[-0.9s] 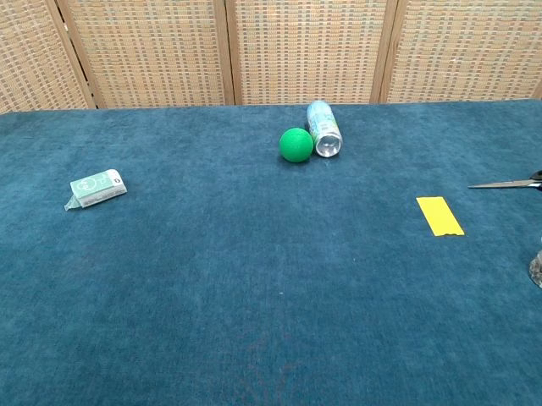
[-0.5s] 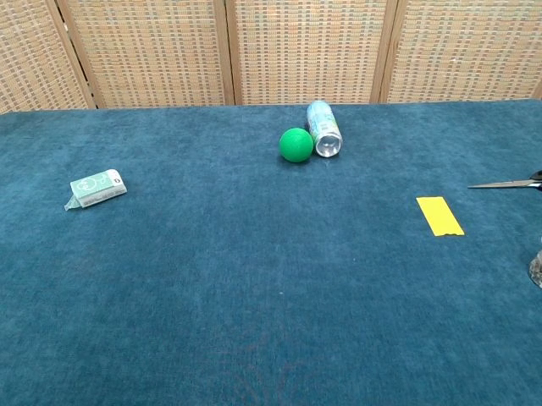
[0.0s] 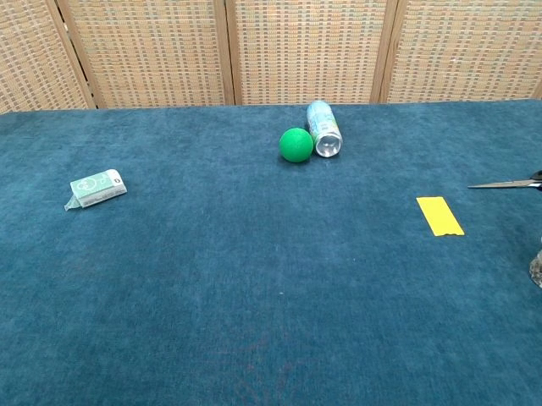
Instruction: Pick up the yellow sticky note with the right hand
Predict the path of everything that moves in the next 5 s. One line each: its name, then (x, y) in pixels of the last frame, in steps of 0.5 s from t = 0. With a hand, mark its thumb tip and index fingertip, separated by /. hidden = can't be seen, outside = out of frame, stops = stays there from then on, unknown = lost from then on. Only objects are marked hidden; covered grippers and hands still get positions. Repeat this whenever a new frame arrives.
right robot hand: outside (484, 213)/(450, 162) (440, 221)/(415, 185) (436, 235)/(412, 201) (436, 237)/(414, 207) (439, 220)/(422, 192) (450, 202)/(435, 174) (454, 216)/(437, 189) (451, 230)/(438, 207) (446, 232)/(438, 217) (444, 226)/(446, 219)

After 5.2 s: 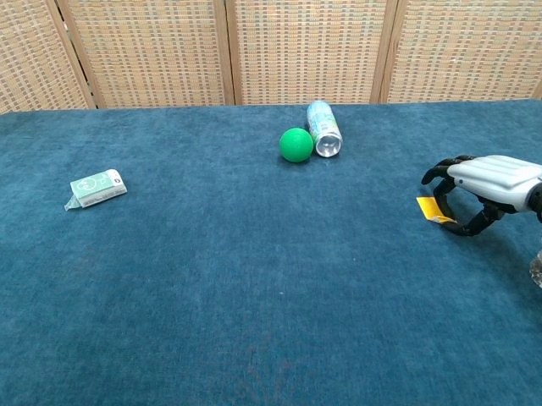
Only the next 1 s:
yellow sticky note: (437, 211) (440, 197) (459, 144)
right robot hand: (444, 223)/(451, 219) (445, 195)/(454, 191) (468, 133)/(478, 130)

